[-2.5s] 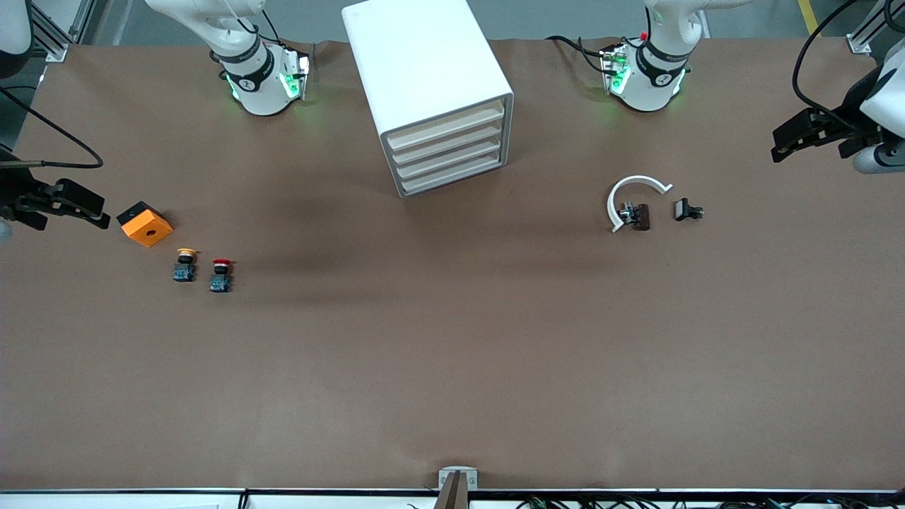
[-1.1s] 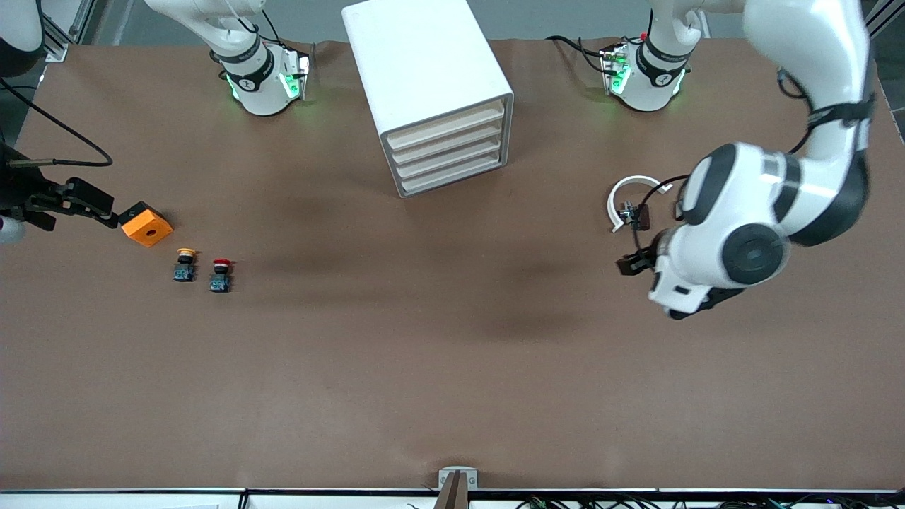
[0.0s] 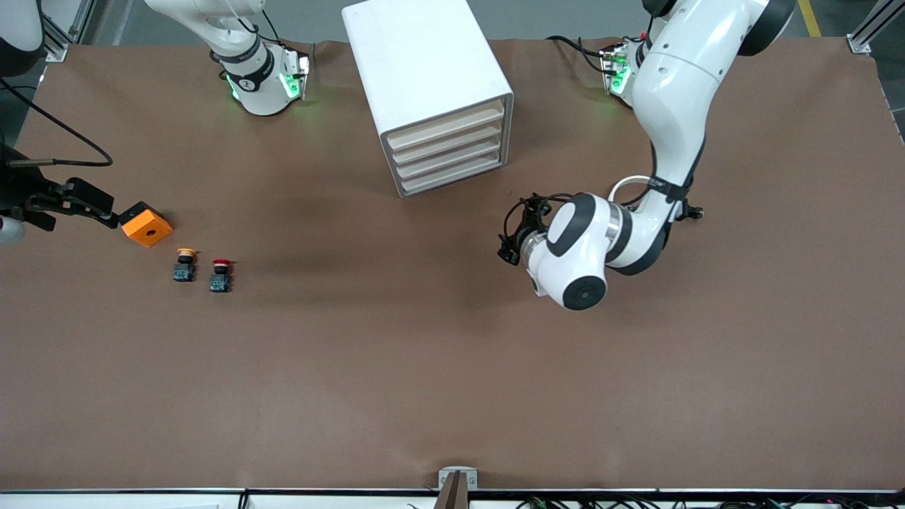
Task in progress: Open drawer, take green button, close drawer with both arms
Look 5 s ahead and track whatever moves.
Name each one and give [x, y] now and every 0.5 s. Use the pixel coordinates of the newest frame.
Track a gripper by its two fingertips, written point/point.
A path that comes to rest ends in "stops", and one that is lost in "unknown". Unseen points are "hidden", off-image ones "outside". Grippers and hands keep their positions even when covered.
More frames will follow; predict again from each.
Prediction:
white drawer: [437, 133] [437, 133] [437, 133] [437, 133] [437, 133] [437, 133] [437, 133] [437, 133] [445, 150] [454, 169] [457, 175]
robot's left gripper: [502, 235]/[522, 202] [489, 225]/[506, 195] [476, 215]/[484, 183] [461, 200]/[459, 176] [452, 181]/[450, 163] [450, 170]/[448, 159] [449, 168]/[447, 157] [446, 158]/[445, 154] [452, 179]/[452, 175] [465, 212]/[465, 208] [474, 232]/[472, 220]
robot's right gripper: [56, 225]/[114, 223] [56, 225]/[115, 223] [57, 225]/[115, 223] [59, 226]/[118, 223] [60, 226]/[118, 223] [59, 226]/[118, 223] [71, 227]/[131, 222] [97, 233]/[156, 225] [161, 231]/[217, 229] [285, 192]/[335, 204] [373, 189]/[415, 209]

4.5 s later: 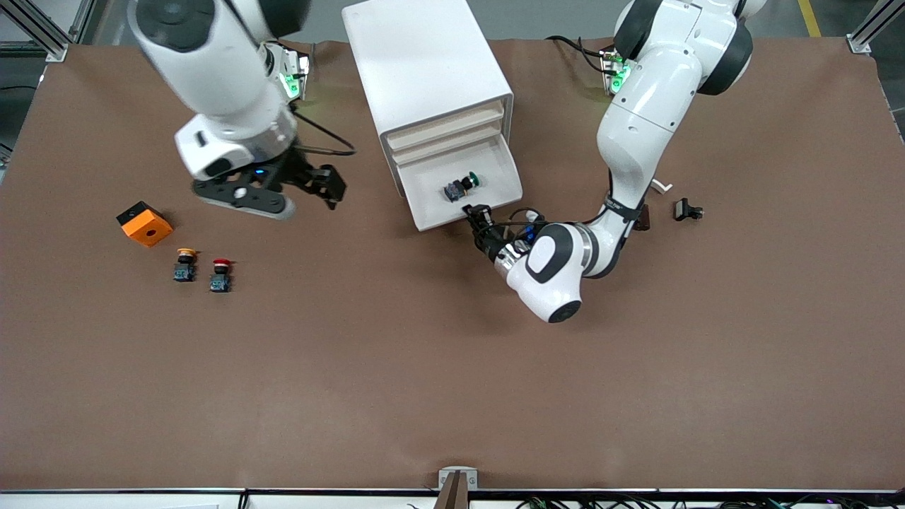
green push button: [460, 187] [463, 192] [467, 198] [467, 198] [467, 198] [467, 198] [467, 198] [467, 198] [459, 203] [383, 229] [280, 276]
robot's left gripper: [465, 211]/[464, 207] [473, 231]/[472, 220] [505, 270]/[505, 236] [572, 298]/[577, 256] [614, 297]/[635, 256] [643, 280]/[683, 256] [624, 272]/[666, 252] [629, 273]/[671, 252] [593, 276]/[635, 259] [528, 271]/[566, 263] [491, 243]/[527, 238]
robot's right gripper: [281, 193]/[331, 204] [370, 189]/[412, 209] [412, 199]/[448, 221] [432, 193]/[465, 216] [439, 194]/[470, 215] [444, 195]/[472, 220] [449, 196]/[472, 215] [455, 202]/[467, 212] [439, 208]/[452, 221] [371, 236]/[388, 244] [267, 293]/[286, 294]

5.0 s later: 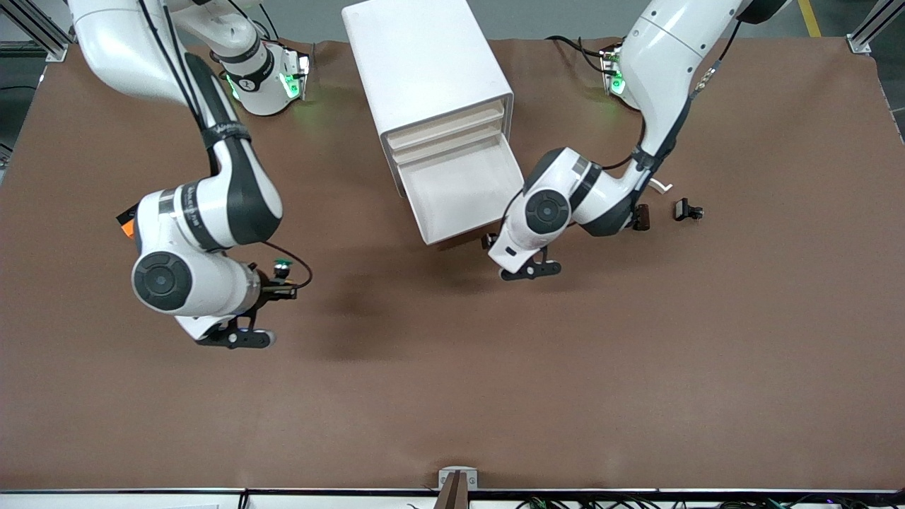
white drawer: [460, 181] [448, 156] [437, 133] stops
green push button: [281, 274] [259, 293] [260, 292] [255, 286] stops
robot's left gripper: [494, 245]/[530, 240] [469, 207]/[503, 199] [442, 176]/[474, 161] [438, 174]/[469, 157] [467, 250]/[499, 229] [575, 288]/[620, 275] [715, 266]/[769, 254] [768, 218]/[828, 205] [763, 217]/[821, 204] [773, 193]/[832, 182] [772, 157]/[832, 147]
robot's right gripper: [271, 290]/[290, 291] [247, 311]/[265, 310] [248, 308]/[265, 307] [242, 298]/[258, 297] [243, 294]/[262, 293] [211, 288]/[251, 286] [173, 274]/[220, 271] [130, 257]/[181, 254] [90, 259]/[143, 251] [68, 237]/[126, 228] [47, 230]/[109, 221]

